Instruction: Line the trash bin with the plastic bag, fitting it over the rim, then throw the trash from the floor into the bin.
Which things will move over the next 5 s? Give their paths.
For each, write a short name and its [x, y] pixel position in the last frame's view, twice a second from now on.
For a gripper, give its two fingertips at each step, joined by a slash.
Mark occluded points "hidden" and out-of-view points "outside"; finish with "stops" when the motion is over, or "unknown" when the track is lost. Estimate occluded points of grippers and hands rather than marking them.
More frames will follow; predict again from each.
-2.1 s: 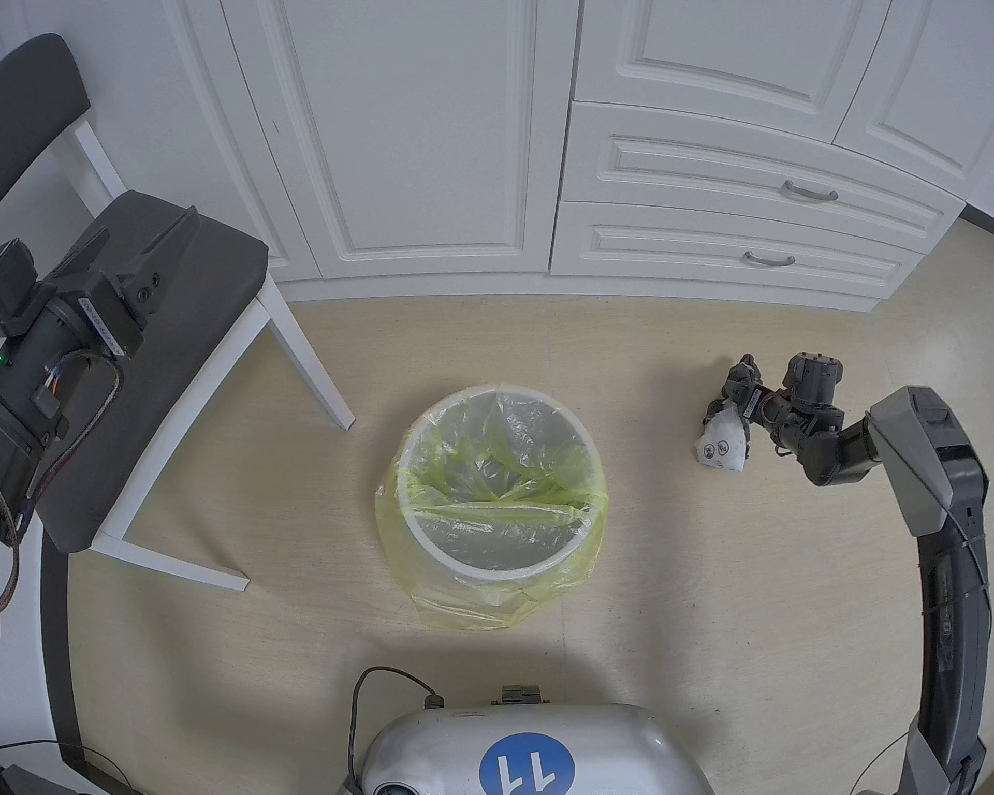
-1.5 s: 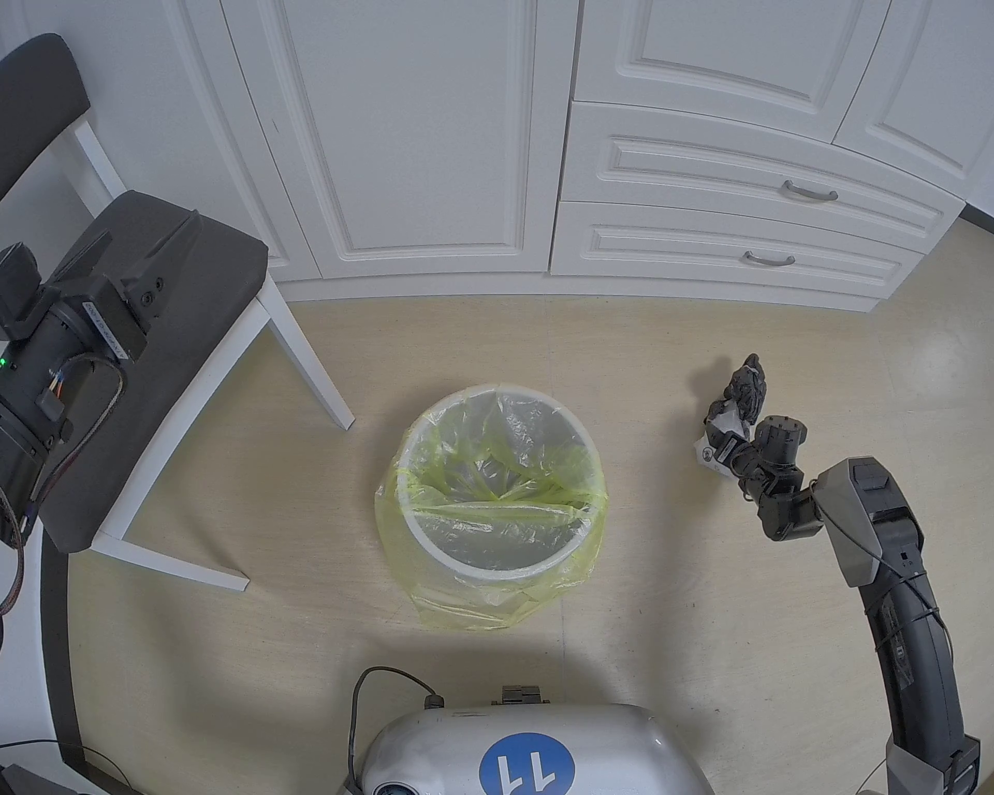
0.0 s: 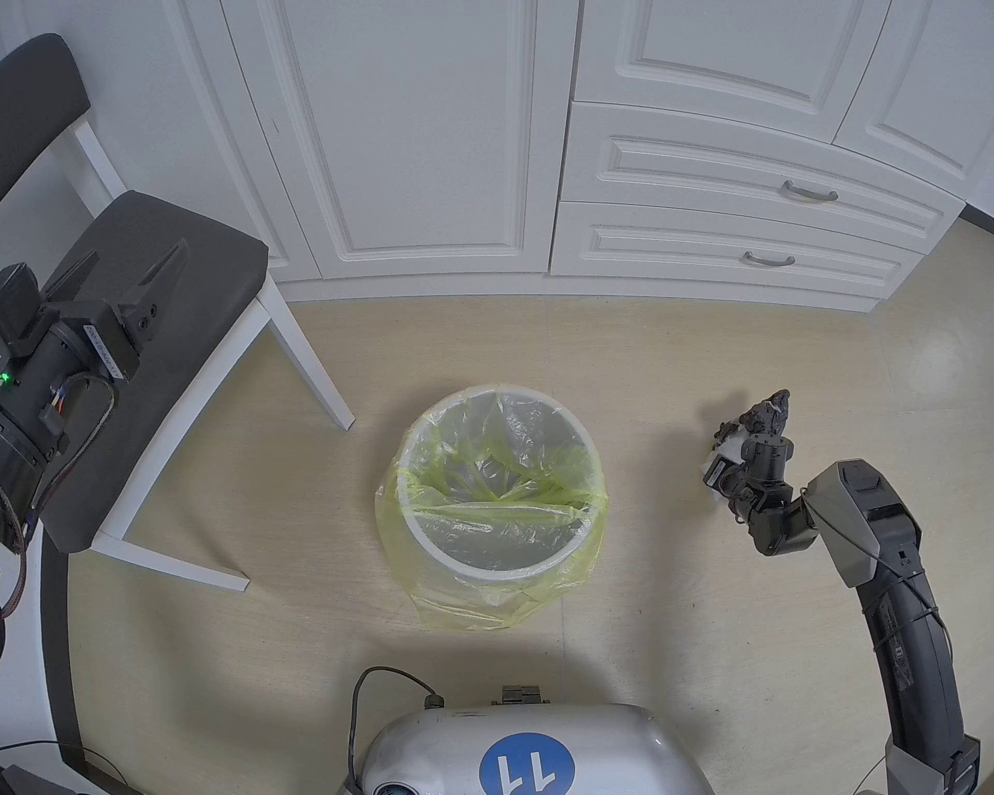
black and white trash bundle: [742, 442] [722, 506] [743, 461] [777, 408] [802, 375] [750, 356] [659, 376] [549, 435] [493, 435] [462, 438] [461, 485]
robot's left gripper: [95, 258]/[181, 248] [89, 257]/[175, 249] [73, 250]/[157, 239] [75, 254]/[159, 245] [56, 246]/[136, 232] [22, 256]/[95, 243] outside/[46, 229] outside/[16, 200] outside outside outside
robot's right gripper: [719, 468]/[723, 470] [707, 551]/[712, 551] [729, 525]/[734, 523] [773, 475]/[778, 471] [758, 460]/[766, 455] [749, 406]/[757, 401] [705, 382]/[707, 373] [595, 395]/[592, 387] [540, 407]/[537, 400] [497, 416]/[497, 409] [514, 491]/[514, 483]

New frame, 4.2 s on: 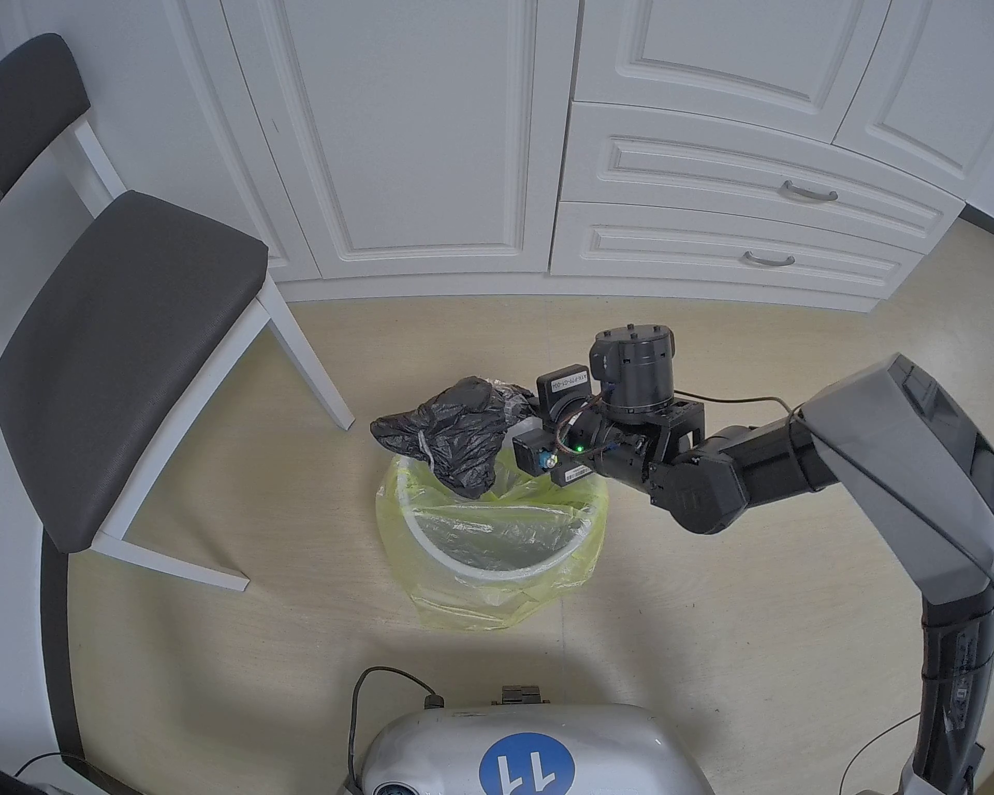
black and white trash bundle: [475, 433] [453, 441] [466, 514] [472, 502] [479, 489] [484, 494] [487, 511] stops
yellow plastic bag: [492, 506] [492, 506] [492, 508] [496, 509] [499, 510] [500, 508] [499, 504] [500, 490] stops
robot's left gripper: outside outside outside outside outside outside outside outside outside/[3, 213] [52, 275]/[71, 272] [177, 316]/[205, 336]
robot's right gripper: [523, 417]/[521, 409] [497, 439]/[497, 432] [514, 524]/[514, 516] [511, 544]/[511, 536] [537, 492]/[538, 484] [525, 509]/[526, 501] [522, 552]/[533, 475] [521, 546]/[533, 465] [528, 478]/[575, 404] [622, 489]/[693, 442] [654, 512]/[724, 485]

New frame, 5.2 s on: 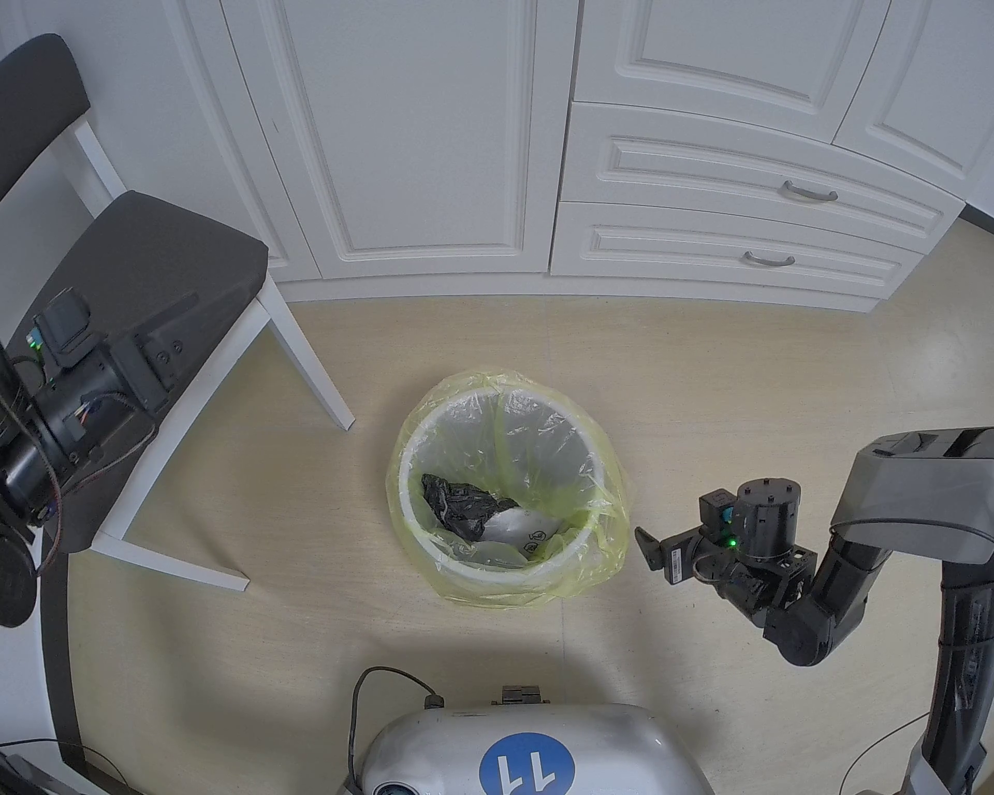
robot's left gripper: [194, 297]/[240, 289] [238, 293]/[307, 288] [284, 324]/[360, 327] [348, 335]/[422, 341] [371, 397]/[442, 401] [381, 398]/[446, 393] [380, 398]/[442, 392] [375, 406]/[433, 395] [371, 415]/[429, 404] [369, 419]/[426, 408] [361, 422]/[421, 410]
robot's right gripper: [640, 534]/[708, 508] [611, 563]/[677, 532] [610, 549]/[669, 529] [611, 556]/[667, 543] [646, 556]/[704, 532] [665, 531]/[726, 507] [674, 525]/[734, 502] [675, 527]/[735, 505] [655, 513]/[716, 498] [604, 509]/[663, 502] [599, 541]/[656, 539]

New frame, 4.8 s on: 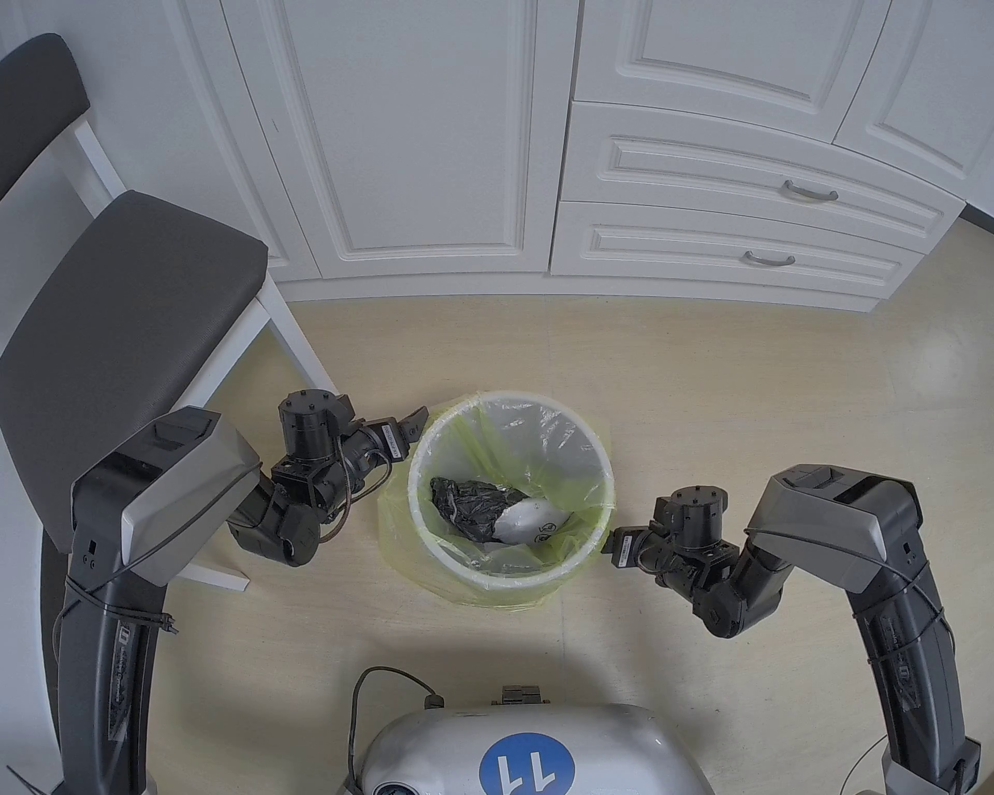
robot's left gripper: [365, 423]/[423, 411] [351, 402]/[412, 389] [359, 332]/[428, 314] [291, 209]/[371, 168] [87, 208]/[151, 150] outside/[11, 203] outside outside outside outside outside
robot's right gripper: [593, 530]/[650, 528] [614, 534]/[672, 532] [678, 469]/[738, 471] [774, 390]/[835, 394] [864, 426]/[920, 424] [927, 537]/[980, 516] outside outside stops

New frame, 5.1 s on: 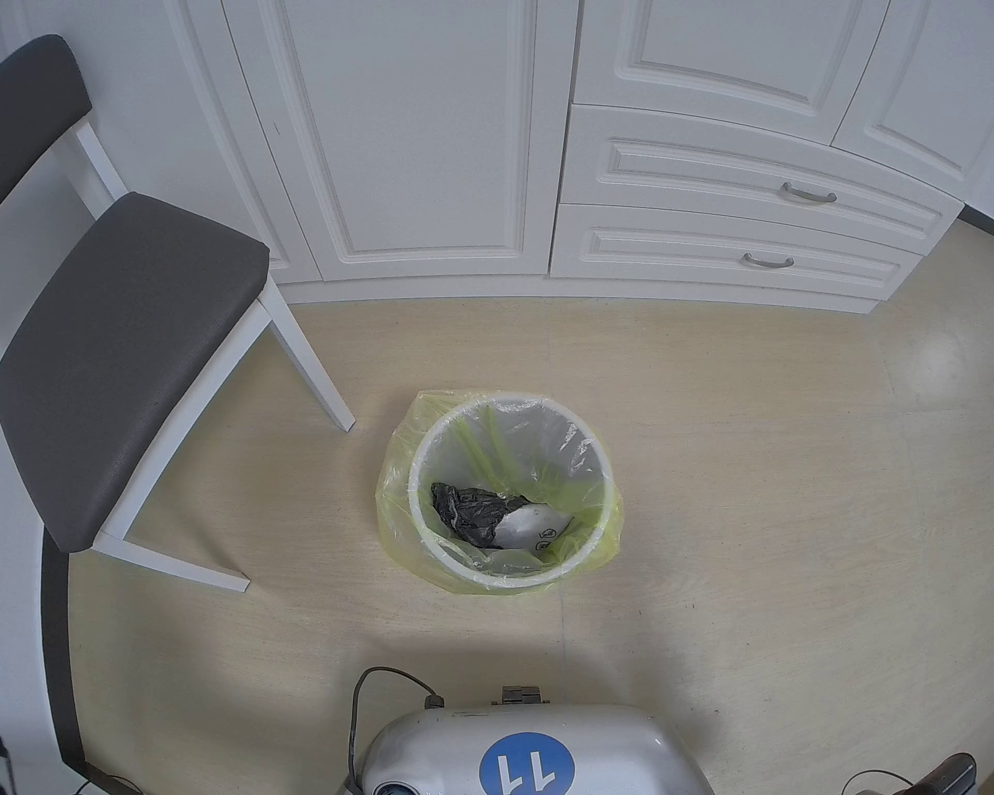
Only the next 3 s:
robot's left gripper: outside [39, 665]/[109, 699] [45, 668]/[117, 706] stops
robot's right gripper: outside outside [953, 648]/outside [926, 675]/[982, 637] stops

